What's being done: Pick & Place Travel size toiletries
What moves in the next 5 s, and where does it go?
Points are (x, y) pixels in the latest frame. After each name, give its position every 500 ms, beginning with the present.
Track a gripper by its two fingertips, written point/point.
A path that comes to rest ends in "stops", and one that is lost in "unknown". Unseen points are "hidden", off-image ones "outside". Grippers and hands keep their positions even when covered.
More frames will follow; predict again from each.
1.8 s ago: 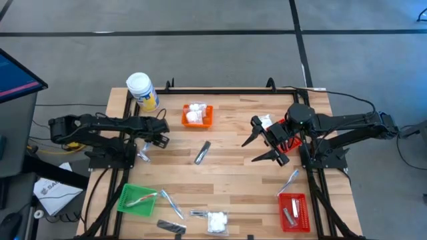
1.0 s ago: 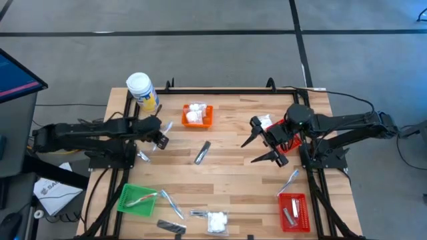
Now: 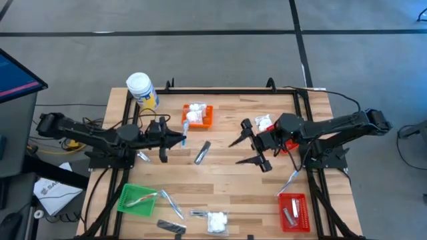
blue toothbrush in clear wrapper: (185, 133) (184, 140) (183, 144) (183, 145) (184, 145) (185, 145) (186, 143) (194, 145) (202, 145) (210, 145) (213, 147)
robot's left gripper: (186, 135)/(186, 136) (186, 142)/(186, 143) (185, 146)/(185, 147) (185, 148)/(185, 149) (188, 149)/(188, 149) (189, 148)/(188, 149) (189, 142)/(189, 145) (186, 140)/(186, 146) (187, 138)/(189, 152) (197, 141)/(198, 155) (208, 148)/(208, 159)
robot's right gripper: (236, 162)/(229, 147) (220, 154)/(217, 138) (195, 154)/(194, 141) (188, 157)/(187, 143) (187, 157)/(186, 143) (188, 152)/(187, 147) (191, 149)/(190, 149) (204, 150)/(204, 149) (214, 147)/(215, 147) (221, 148)/(221, 148) (224, 150)/(225, 149)

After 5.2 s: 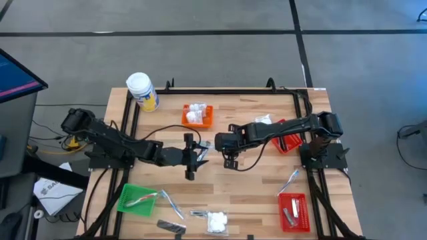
blue toothbrush in clear wrapper: (215, 147) (212, 155) (207, 157) (199, 154) (194, 151) (197, 164) (191, 165) (183, 165) (179, 164) stops
robot's left gripper: (208, 148)/(209, 159) (209, 148)/(209, 160) (210, 153)/(210, 165) (197, 167)/(195, 180) (187, 173)/(184, 186) (190, 162)/(189, 173) (189, 160)/(189, 170) (191, 156)/(191, 167) (191, 156)/(191, 166) stops
robot's right gripper: (225, 149)/(225, 149) (223, 157)/(223, 156) (222, 158)/(222, 158) (213, 154)/(213, 154) (203, 147)/(203, 146) (201, 165)/(201, 164) (195, 163)/(195, 163) (188, 167)/(188, 166) (186, 164)/(186, 164) (186, 164)/(186, 164) (189, 160)/(189, 160)

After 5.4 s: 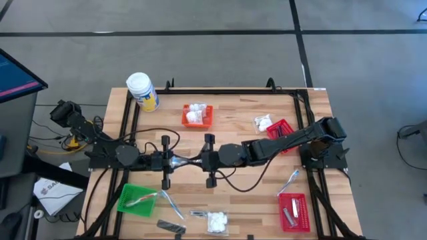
blue toothbrush in clear wrapper: (179, 161) (169, 160) (160, 158) (163, 176) (145, 186) (144, 189) (143, 191) (142, 194) (141, 196) stops
robot's left gripper: (191, 161)/(191, 162) (183, 159)/(183, 160) (170, 158)/(170, 159) (167, 181)/(167, 181) (141, 192)/(141, 193) (136, 193)/(136, 194) (136, 200)/(137, 202) (131, 197)/(133, 202) (154, 173)/(156, 178) (155, 184)/(155, 184) (156, 185)/(156, 185)
robot's right gripper: (189, 160)/(189, 160) (190, 164)/(190, 161) (207, 159)/(206, 156) (214, 157)/(214, 154) (214, 153)/(214, 150) stops

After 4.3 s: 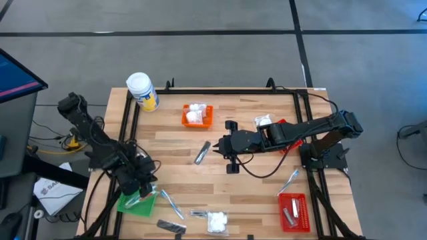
robot's left gripper: (157, 179)/(157, 180) (153, 192)/(153, 192) (156, 171)/(156, 171) (153, 174)/(153, 174) (161, 162)/(161, 162) (162, 154)/(162, 154) (153, 148)/(153, 148) (160, 155)/(160, 155) (151, 158)/(151, 158) (140, 155)/(140, 155) (142, 161)/(142, 161)
robot's right gripper: (214, 150)/(214, 147) (214, 150)/(214, 147) (214, 150)/(214, 147) (227, 161)/(227, 158) (250, 155)/(251, 151) (249, 142)/(249, 139) (243, 142)/(244, 139) stops

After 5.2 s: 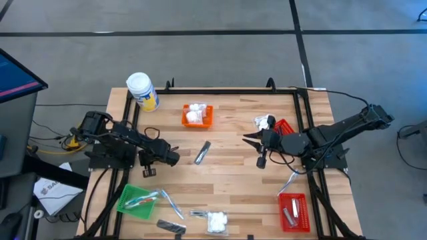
silver nail clipper in clear wrapper: (143, 153) (157, 149) (170, 145) (180, 143) hidden (181, 145) hidden (199, 145) (196, 155) (199, 157) (203, 157)
robot's left gripper: (141, 160)/(141, 160) (166, 151)/(166, 151) (177, 141)/(177, 141) (179, 136)/(181, 145) (179, 138)/(182, 151) (181, 146)/(184, 154) (186, 148)/(187, 150) (200, 141)/(201, 143) (199, 150)/(198, 153) (196, 159)/(196, 162) (205, 156)/(205, 159)
robot's right gripper: (243, 139)/(244, 136) (243, 139)/(244, 136) (243, 139)/(244, 136) (243, 139)/(244, 136) (243, 139)/(244, 136) (243, 139)/(244, 136) (243, 139)/(244, 136) (243, 139)/(244, 136) (229, 159)/(229, 149) (204, 170)/(205, 151) (201, 168)/(202, 149)

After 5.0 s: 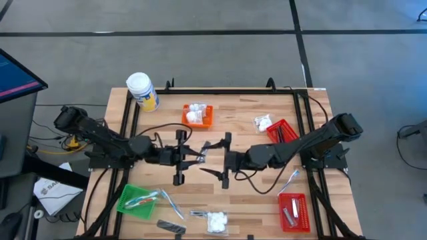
silver nail clipper in clear wrapper: (203, 157) (204, 154) (204, 154) (216, 148) (248, 151) (270, 166) hidden (290, 213) (291, 213) (291, 211) (290, 209)
robot's left gripper: (205, 156)/(205, 159) (205, 155)/(205, 158) (206, 152)/(206, 155) (195, 132)/(198, 148) (189, 129)/(192, 149) (189, 128)/(192, 145) (189, 129)/(192, 147) stops
robot's right gripper: (201, 168)/(202, 149) (200, 159)/(202, 145) (201, 154)/(202, 151) (212, 147)/(212, 146) (241, 152)/(241, 151) (285, 189)/(285, 189) (293, 211)/(293, 211) (290, 211)/(291, 211) (289, 211)/(293, 209) (284, 204)/(293, 196) (257, 164)/(264, 154)

